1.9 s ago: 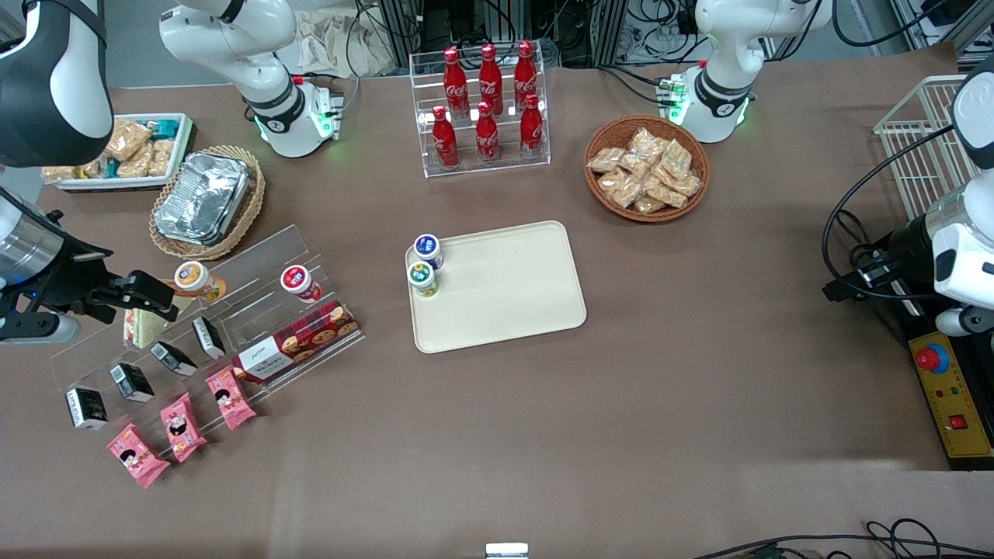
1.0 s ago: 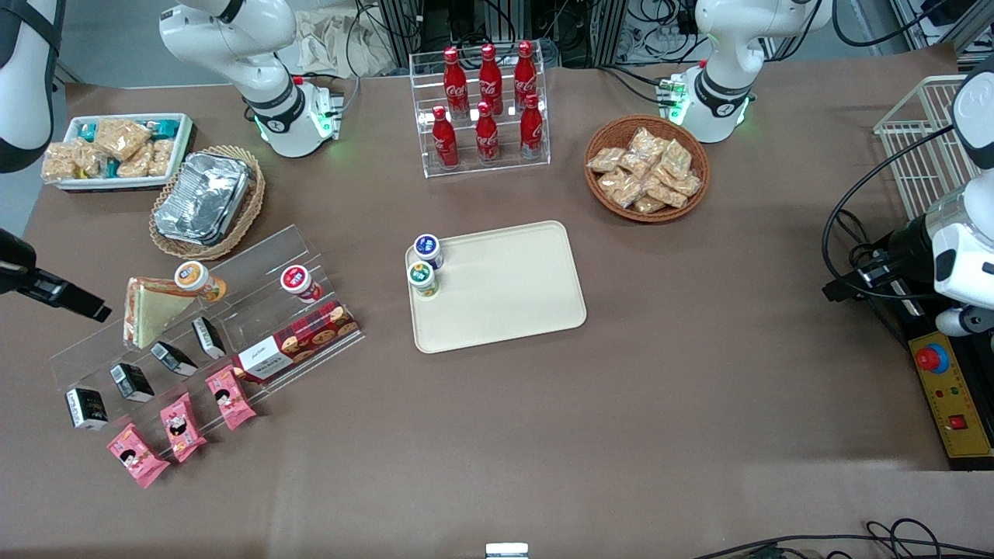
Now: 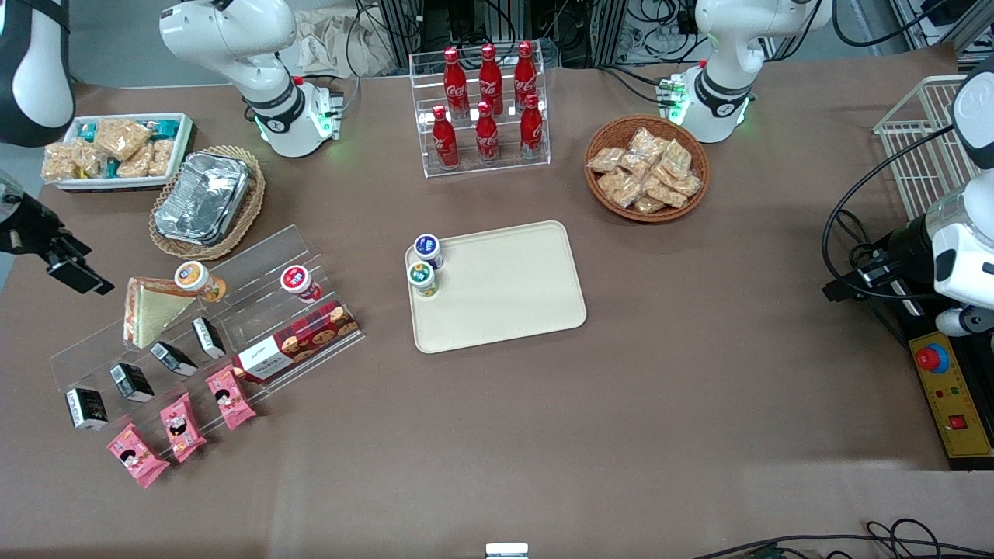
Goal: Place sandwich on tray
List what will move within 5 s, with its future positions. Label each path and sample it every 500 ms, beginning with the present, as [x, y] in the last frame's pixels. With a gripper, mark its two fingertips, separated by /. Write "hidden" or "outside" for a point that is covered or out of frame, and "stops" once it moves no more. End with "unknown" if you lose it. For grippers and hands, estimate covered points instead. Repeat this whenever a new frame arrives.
wrapped triangular sandwich: [151, 309] [151, 309] [151, 309] [151, 309] [151, 309] [151, 309] [146, 307] [108, 287] [204, 270] [305, 256] [413, 258]
gripper: [90, 256]/[110, 290] [125, 265]/[147, 295] [119, 264]/[144, 290] [127, 274]/[152, 299] [131, 288]/[156, 313] [145, 296]/[162, 313] [144, 298]/[155, 308] [98, 279]/[104, 285] [162, 266]/[167, 275] [301, 252]/[304, 262] [426, 251]/[428, 261]

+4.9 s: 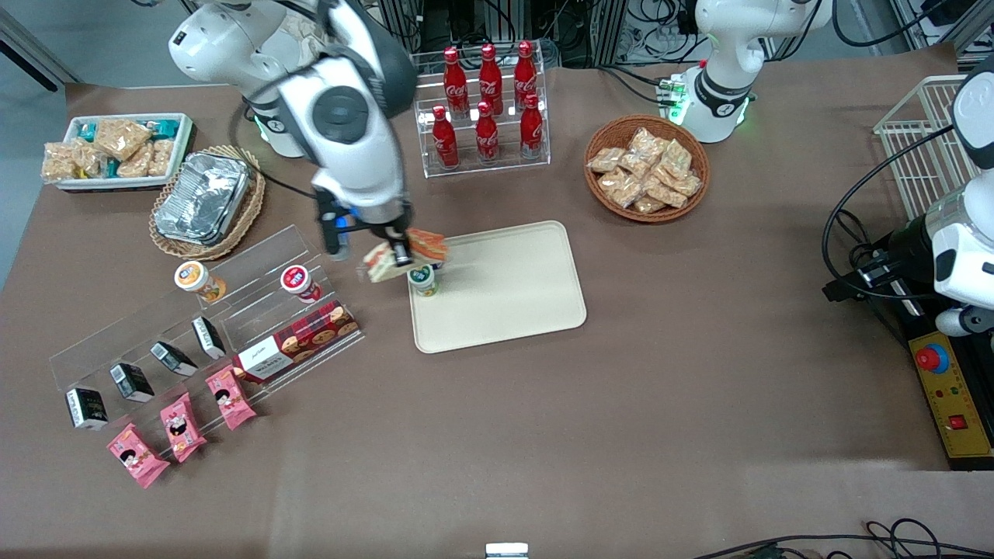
wrapped triangular sandwich: [404, 255] [448, 270] [491, 286] [497, 296] [496, 304] stops
gripper: [407, 249]/[410, 259] [470, 262]/[472, 271] [494, 279]/[496, 287] [503, 291]/[504, 299] [499, 301]/[500, 310] [496, 292]/[502, 322] [484, 283]/[493, 319] [445, 241]/[471, 276] [363, 205]/[411, 229] [229, 203]/[289, 210] [154, 232]/[214, 237]

